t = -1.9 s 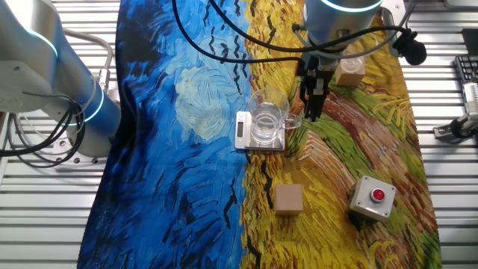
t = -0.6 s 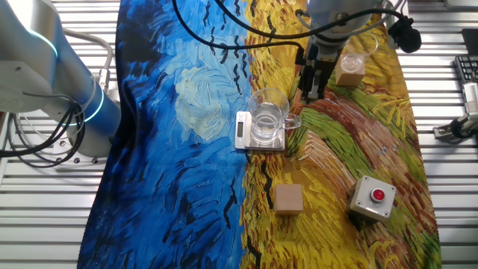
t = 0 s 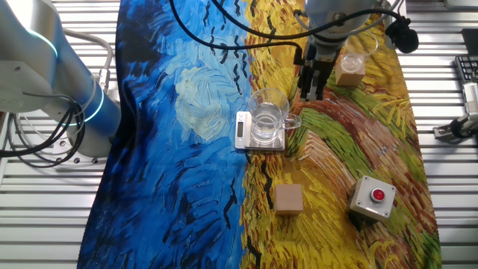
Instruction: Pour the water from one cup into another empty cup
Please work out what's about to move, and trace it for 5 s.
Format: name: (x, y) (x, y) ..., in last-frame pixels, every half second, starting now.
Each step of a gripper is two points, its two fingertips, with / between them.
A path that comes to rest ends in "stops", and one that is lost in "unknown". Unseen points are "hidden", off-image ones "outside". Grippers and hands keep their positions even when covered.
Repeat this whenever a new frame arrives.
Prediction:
gripper: (304, 100)/(304, 100) (304, 100)/(304, 100) (304, 98)/(304, 101) (305, 91)/(303, 110) (306, 94)/(304, 113) (305, 99)/(304, 114) (306, 104)/(305, 118) (307, 107)/(305, 122) (304, 109)/(302, 124) (302, 110)/(300, 125) (298, 112)/(296, 126)

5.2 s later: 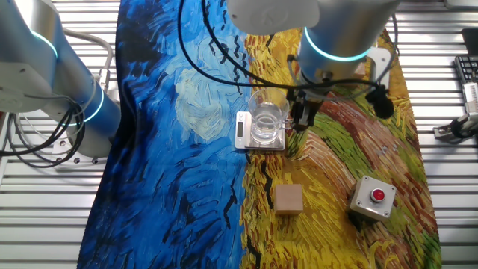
gripper: (299, 113)/(296, 127) (298, 113)/(295, 127) (295, 113)/(292, 127) (295, 112)/(292, 126) (294, 112)/(291, 126) (291, 111)/(289, 126) (291, 111)/(289, 126) (290, 115)/(289, 122) stops

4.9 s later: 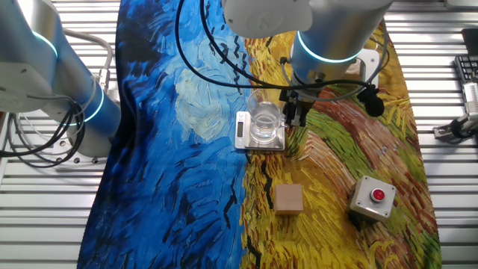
clear glass mug with water: (267, 114) (267, 114) (267, 114) (268, 114) (268, 113) (269, 112) (270, 110) (271, 108) (272, 105) (274, 101) (280, 96)
gripper: (290, 116)/(289, 123) (290, 116)/(289, 123) (289, 117)/(289, 122) (289, 117)/(288, 122) (289, 116)/(288, 122) (289, 116)/(288, 121) (290, 115)/(290, 121) (292, 113)/(291, 119) (294, 108)/(293, 114) (296, 104)/(296, 109) (303, 96)/(303, 102)

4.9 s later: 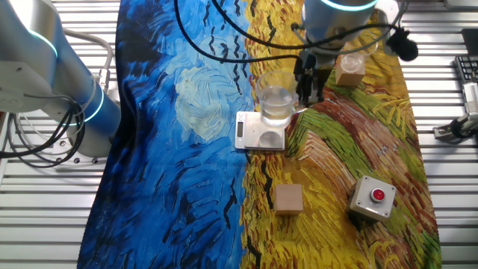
clear glass mug with water: (278, 98) (288, 86) (292, 77) (294, 68) (294, 58) (297, 49) (300, 43) (302, 38) (303, 33) (306, 27) (307, 24)
gripper: (303, 96)/(303, 102) (313, 82)/(314, 88) (314, 75)/(315, 80) (317, 64)/(318, 69) (317, 55)/(318, 60) (318, 47)/(319, 52) (321, 40)/(322, 45) (324, 34)/(324, 39) (326, 28)/(327, 33) (328, 22)/(329, 27) (328, 22)/(328, 27)

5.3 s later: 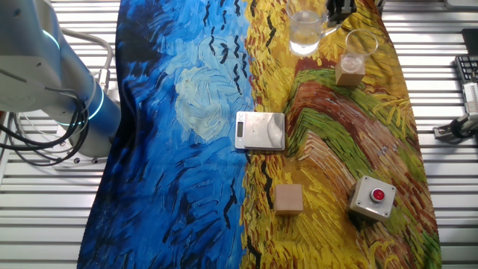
clear glass mug with water: (307, 25) (307, 25) (308, 25) (308, 27) (307, 29) (309, 29) (313, 26) (318, 21) (323, 13) (328, 6) (333, 1)
gripper: (328, 22)/(329, 27) (328, 22)/(329, 27) (328, 22)/(329, 27) (327, 22)/(329, 27) (326, 22)/(328, 27) (328, 22)/(331, 27) (331, 21)/(333, 26) (334, 16)/(337, 21) (342, 7)/(345, 12) outside/(352, 4) outside

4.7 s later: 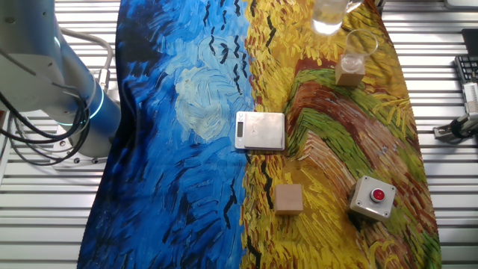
clear glass mug with water: (330, 3) (335, 0) (340, 0) (344, 0) (346, 0) (348, 0) (350, 0) stops
gripper: outside/(352, 3) outside outside outside outside outside outside outside stops

